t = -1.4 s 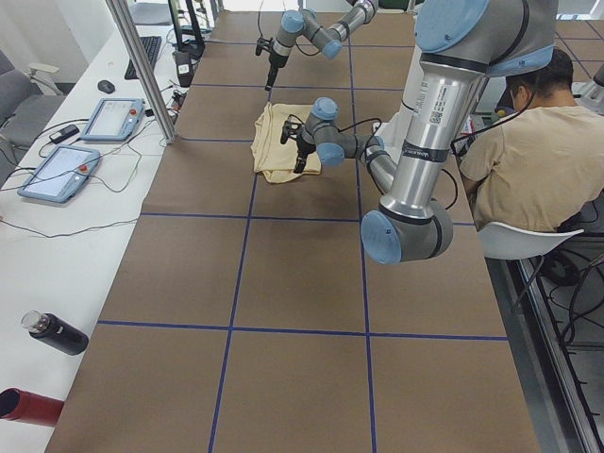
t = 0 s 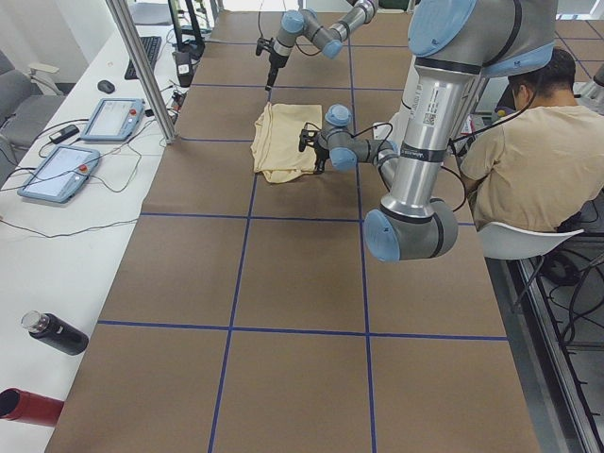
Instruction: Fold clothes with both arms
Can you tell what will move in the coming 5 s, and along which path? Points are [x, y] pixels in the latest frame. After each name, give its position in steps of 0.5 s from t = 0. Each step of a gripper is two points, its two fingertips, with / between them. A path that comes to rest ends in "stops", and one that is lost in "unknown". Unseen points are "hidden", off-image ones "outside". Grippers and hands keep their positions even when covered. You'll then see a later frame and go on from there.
pale yellow shirt: [286, 143] [285, 144] [283, 145] [279, 148] [269, 157] [258, 166] [254, 170] stops
robot's left gripper: [315, 173]/[316, 165] [317, 169]/[317, 169] [307, 177]/[307, 177] [260, 193]/[260, 192] [209, 181]/[209, 180] [196, 180]/[202, 174] [201, 186]/[213, 171] stops
robot's right gripper: [267, 91]/[270, 79] [267, 91]/[270, 79] [267, 91]/[270, 79] [268, 92]/[271, 80] [268, 92]/[270, 80] [268, 94]/[271, 83] [268, 116]/[274, 105] [273, 138]/[279, 130] [279, 142]/[283, 136] stops

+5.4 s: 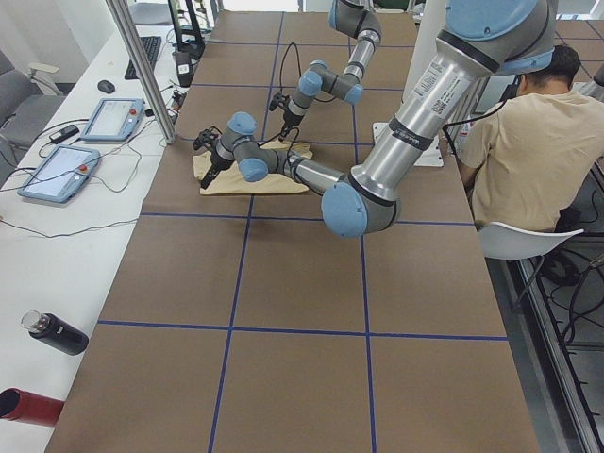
pale yellow shirt: [254, 169] [271, 157] [287, 146] stops
robot's right gripper: [281, 141]/[281, 141] [288, 129]/[288, 129] [307, 118]/[307, 118] [308, 119]/[309, 115] [297, 126]/[300, 113] [298, 132]/[301, 117] [300, 132]/[303, 116] [299, 134]/[302, 118] [299, 134]/[302, 118] [299, 131]/[301, 114] [299, 130]/[300, 113]

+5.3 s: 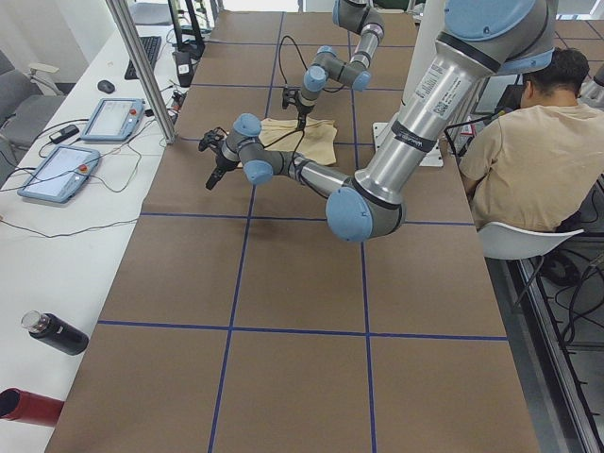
robot's left gripper: [209, 188]/[221, 173] [210, 188]/[222, 173] [211, 188]/[222, 174] [211, 188]/[222, 174] [211, 188]/[223, 173] [211, 187]/[223, 173] [211, 188]/[223, 173] [211, 188]/[223, 173] [212, 185]/[224, 170] [239, 167]/[248, 149] [300, 148]/[305, 130]
robot's right gripper: [299, 130]/[300, 113] [298, 119]/[297, 102] [299, 110]/[298, 93] [290, 107]/[289, 90] [277, 121]/[278, 104] [273, 127]/[275, 110] [272, 126]/[273, 109] [269, 117]/[270, 99] [265, 103]/[265, 85] [278, 88]/[277, 72] [290, 87]/[291, 76]

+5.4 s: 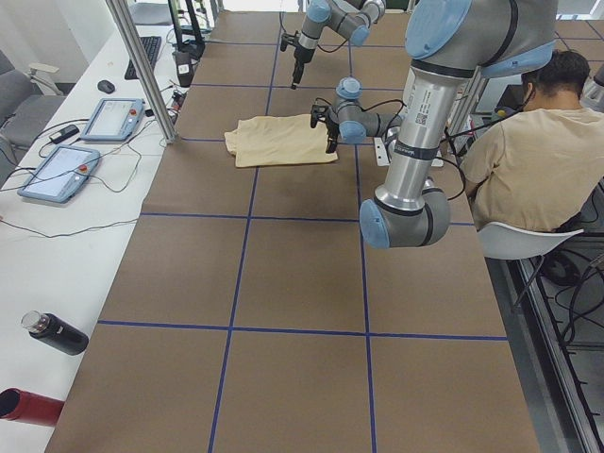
robot's left gripper: [327, 152]/[328, 134] [333, 155]/[333, 146] [333, 159]/[333, 150] stops
robot's right gripper: [293, 89]/[294, 78] [294, 91]/[295, 79] [294, 91]/[295, 80] [295, 92]/[296, 80] [295, 92]/[296, 81] [295, 92]/[296, 81] [296, 92]/[296, 81] [296, 93]/[297, 81] [299, 97]/[300, 85] [310, 107]/[314, 97] [317, 119]/[323, 112]

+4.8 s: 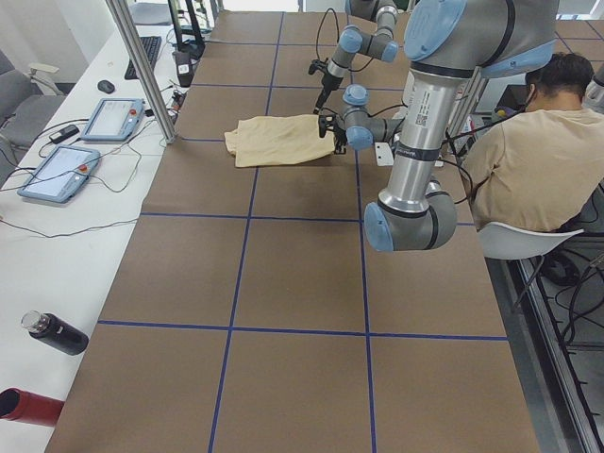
pale yellow shirt: [282, 140] [282, 140] [282, 140] [282, 140] [283, 139] [288, 138] [292, 136] [303, 133] [309, 132] [303, 135] [300, 137]
robot's left gripper: [336, 153]/[336, 153] [336, 152]/[336, 151] [337, 152]/[337, 151] [337, 151]/[337, 151] [337, 151]/[337, 151] [338, 150]/[338, 150] [341, 136]/[341, 136] [354, 120]/[354, 120] [342, 125]/[342, 125] [318, 130]/[318, 130] [298, 134]/[298, 134]
robot's right gripper: [315, 113]/[320, 104] [319, 123]/[324, 117] [320, 126]/[325, 120] [319, 128]/[324, 122] [320, 126]/[321, 126] [319, 125]/[319, 124] [328, 112]/[329, 111] [348, 93]/[348, 93] [329, 99]/[330, 99] [310, 104]/[311, 104] [299, 107]/[300, 106]

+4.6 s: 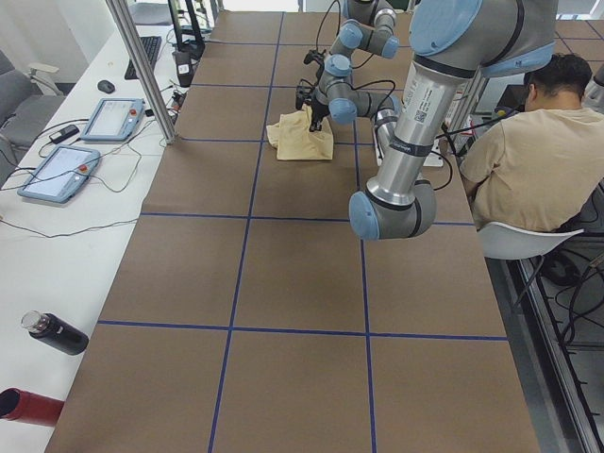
robot's left gripper: [312, 131]/[312, 130] [294, 136]/[294, 136] [285, 145]/[285, 144] [279, 148]/[281, 138] [265, 153]/[274, 136] stops
robot's right gripper: [308, 105]/[308, 104] [296, 107]/[297, 107] [289, 111]/[289, 110] [277, 118]/[280, 113] [277, 115]/[283, 105] [295, 128]/[301, 116] [297, 135]/[301, 123] [280, 132]/[282, 121] [257, 118]/[259, 106] [254, 113]/[256, 99] [259, 91]/[260, 79]

